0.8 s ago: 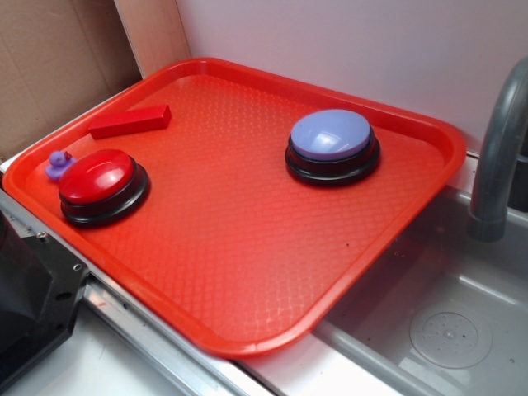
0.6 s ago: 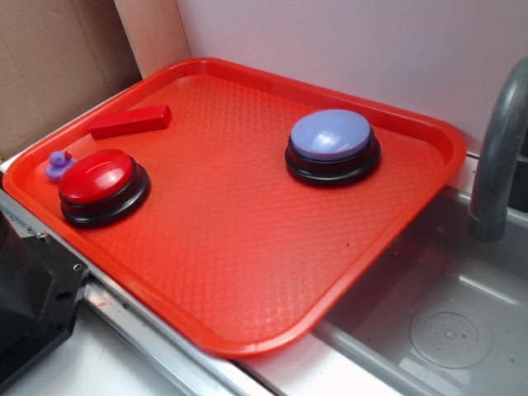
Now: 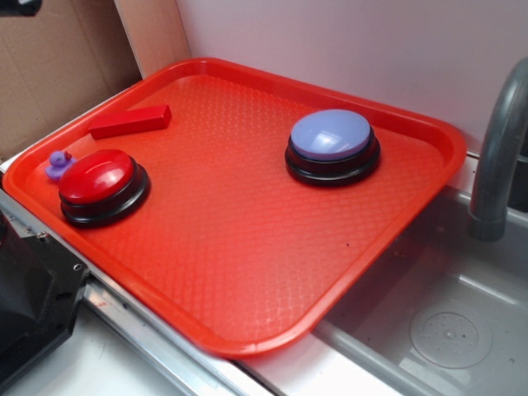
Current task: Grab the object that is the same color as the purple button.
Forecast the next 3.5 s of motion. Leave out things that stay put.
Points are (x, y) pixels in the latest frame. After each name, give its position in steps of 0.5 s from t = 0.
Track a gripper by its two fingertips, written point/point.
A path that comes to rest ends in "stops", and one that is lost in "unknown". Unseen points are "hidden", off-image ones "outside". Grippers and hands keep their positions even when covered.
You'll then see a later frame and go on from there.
purple rubber duck: (60, 167) (60, 167) (60, 167) (60, 167) (60, 167) (61, 167) (50, 159) (35, 147)
robot's right gripper: outside/(27, 15) outside outside/(21, 95) outside/(21, 94) (10, 120)/(54, 127) (40, 152)/(82, 159) (54, 171)/(84, 176) (46, 160)/(73, 162)

